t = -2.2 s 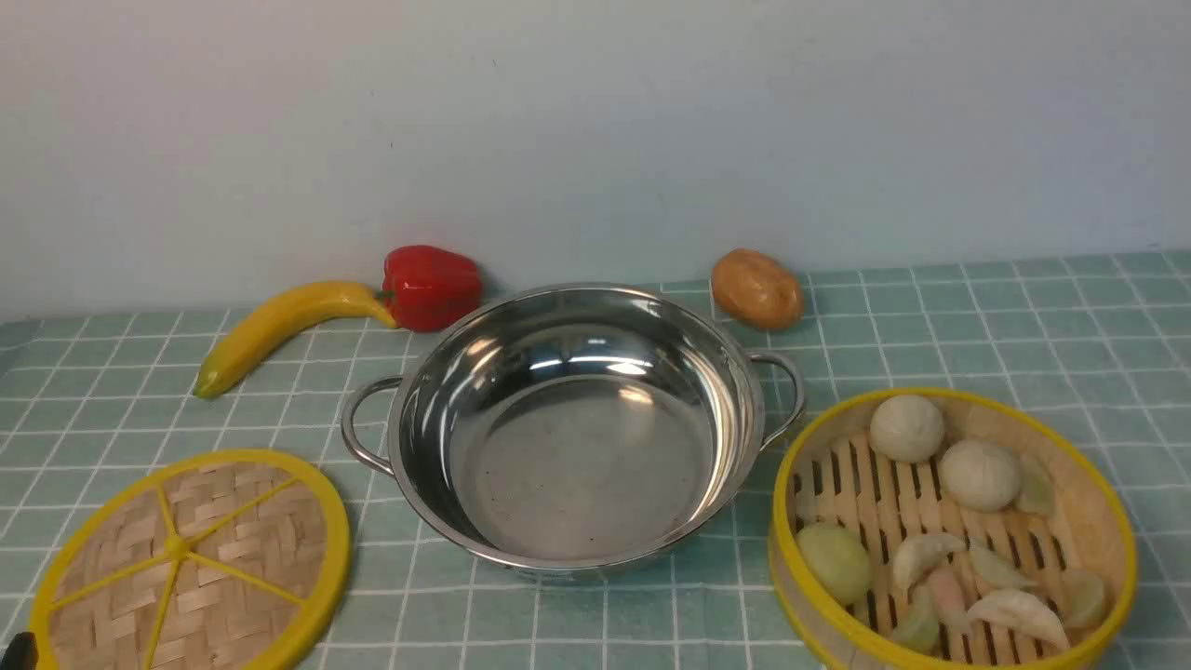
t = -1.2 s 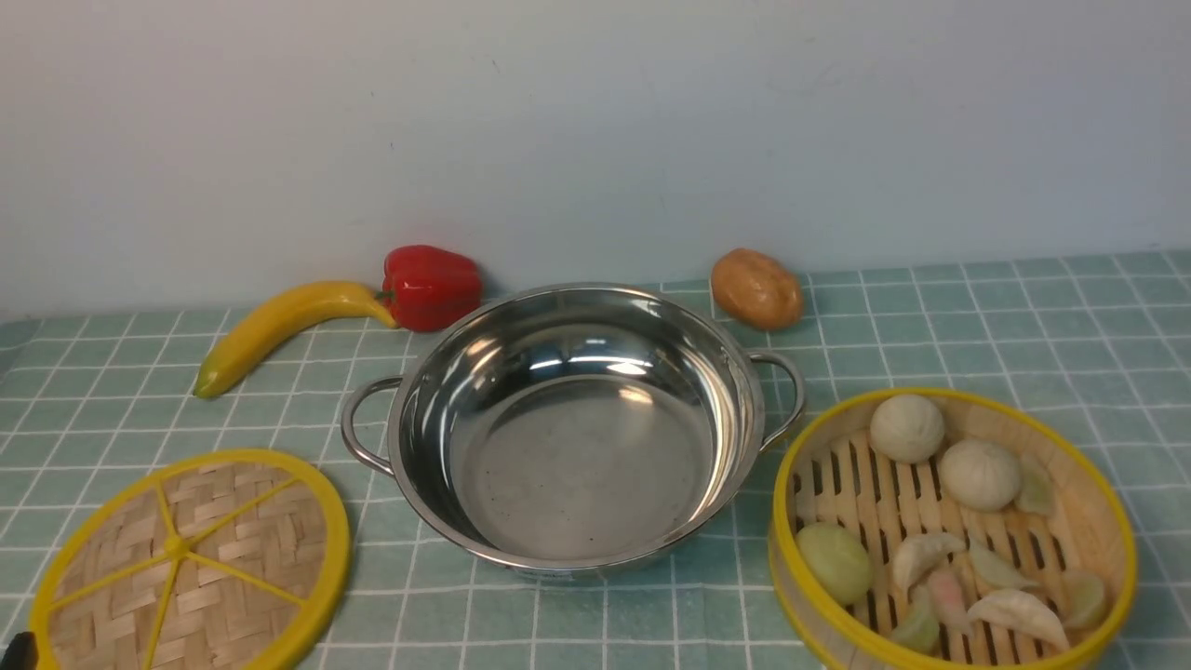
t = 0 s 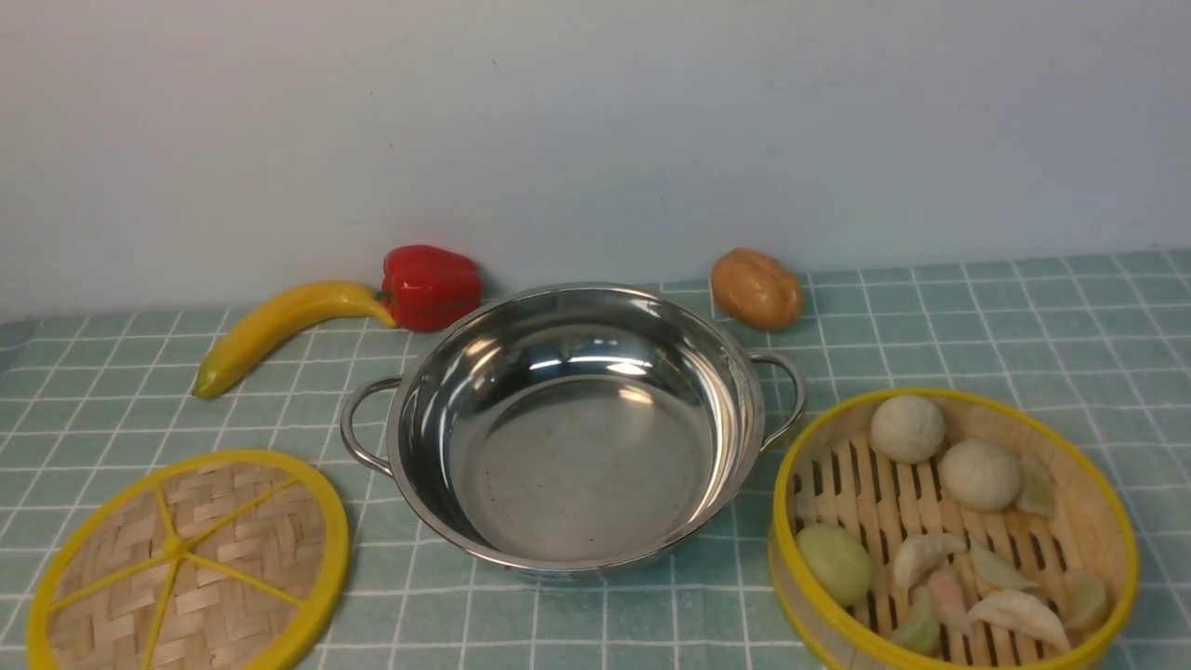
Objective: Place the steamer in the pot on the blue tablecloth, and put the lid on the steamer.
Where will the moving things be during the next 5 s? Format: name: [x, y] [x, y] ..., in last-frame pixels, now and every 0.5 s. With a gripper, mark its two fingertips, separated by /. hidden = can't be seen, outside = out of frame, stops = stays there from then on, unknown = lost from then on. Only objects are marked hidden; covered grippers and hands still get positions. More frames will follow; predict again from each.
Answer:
yellow-rimmed bamboo steamer with dumplings: [953, 540] [953, 540] [953, 540] [953, 540] [954, 540] [962, 542] [867, 373] [668, 301] [550, 366] [569, 409] [570, 423]
robot's left gripper: outside outside outside outside [37, 531]/[82, 518] [47, 527]/[91, 513] [49, 532]/[93, 519] [66, 523]/[110, 508] stops
robot's right gripper: outside outside outside [1155, 442]/outside [1121, 500]/[1164, 502] [1110, 546]/[1123, 547] outside [735, 223]/[745, 221] [681, 299]/[690, 296] [683, 352]/[692, 349] [667, 364]/[690, 357]

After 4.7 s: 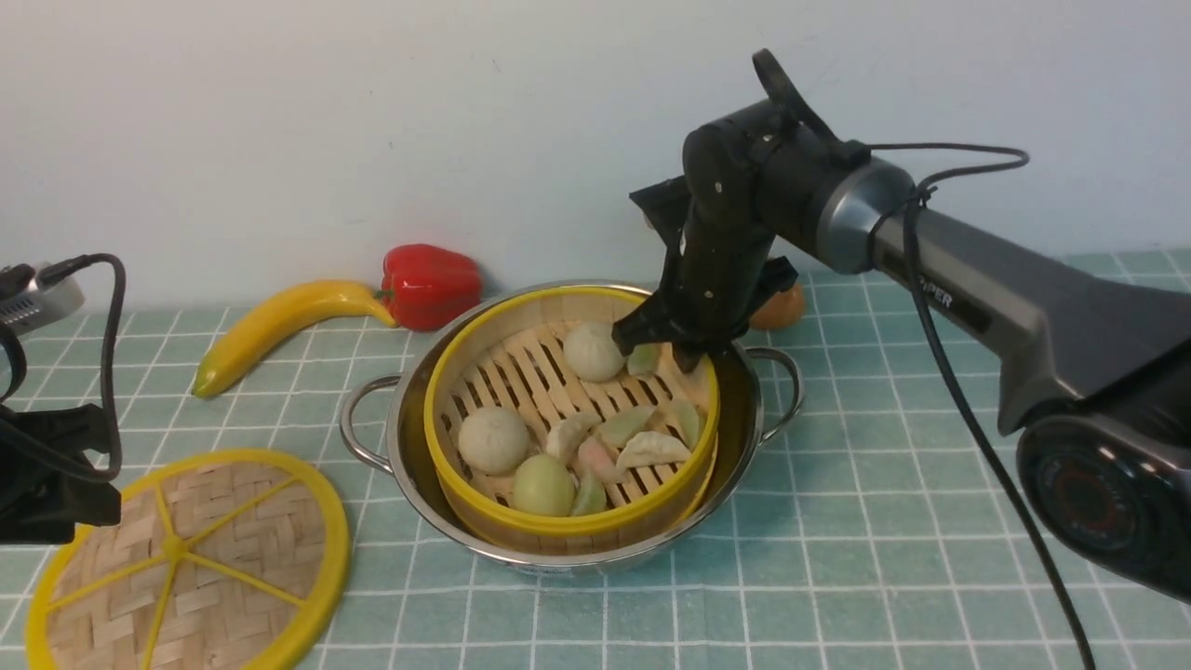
woven bamboo lid with yellow spokes: [190, 566] [190, 566] [190, 566] [190, 566] [104, 542] [282, 481] [461, 421] [568, 388] [569, 395] [570, 398] [565, 407]
robot's left gripper: [67, 522]/[110, 507] [103, 515]/[145, 502] [149, 511]/[188, 501] [161, 544]/[200, 534] [80, 508]/[104, 504] [358, 260]/[380, 264] [563, 310]/[581, 318] [566, 339]/[583, 347] [567, 347]/[584, 355] [559, 299]/[578, 306] [549, 348]/[567, 355]
robot's right gripper: [682, 361]/[690, 359] [651, 351]/[697, 339] [660, 37]/[741, 23] outside outside outside outside outside stops

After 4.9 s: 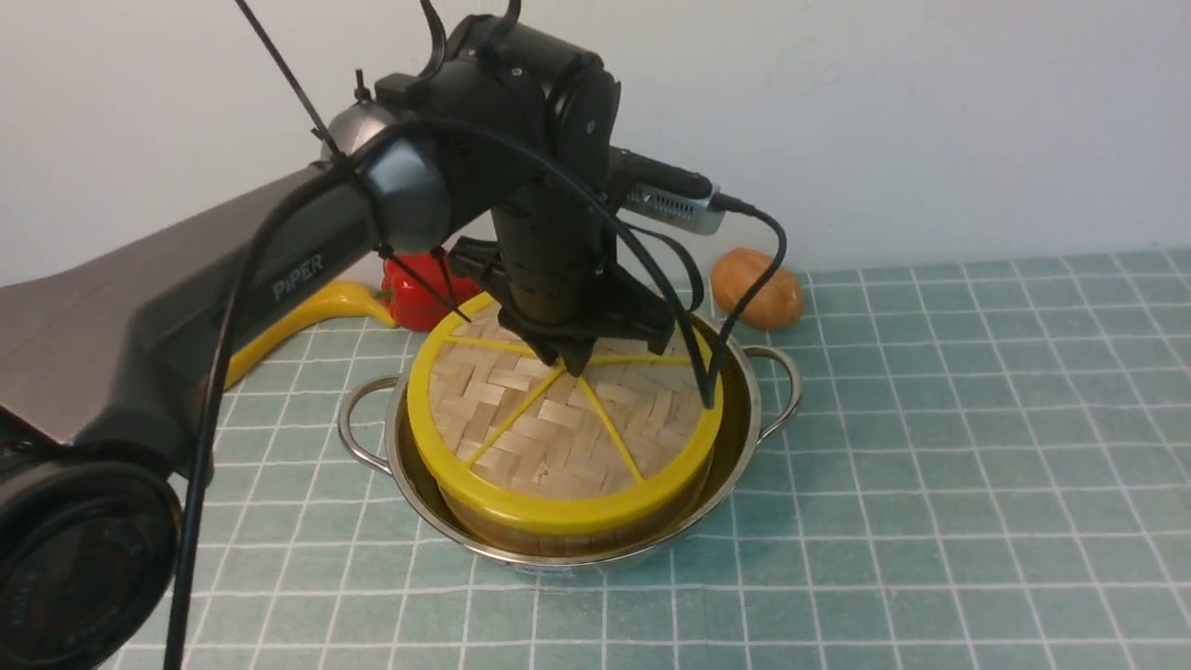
robot's left gripper: [563, 350]/[581, 357] [556, 355]/[574, 361] [553, 364]/[571, 371] [550, 355]/[567, 362] [554, 345]/[572, 351] [562, 344]/[580, 351] [562, 347]/[580, 354] [562, 358]/[579, 365] [560, 356]/[581, 364] outside [163, 166]/[163, 166]

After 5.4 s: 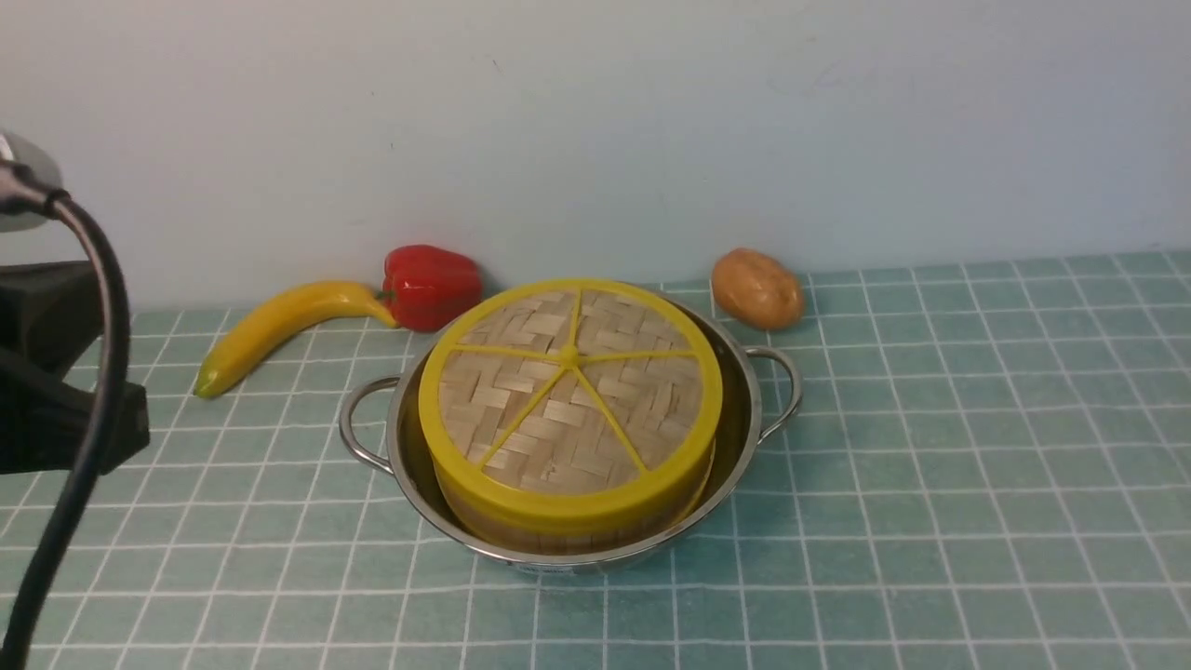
robot's left gripper: [96, 284]/[100, 284] outside outside outside outside/[8, 645] outside/[36, 657] outside/[40, 658] outside/[44, 658] stops

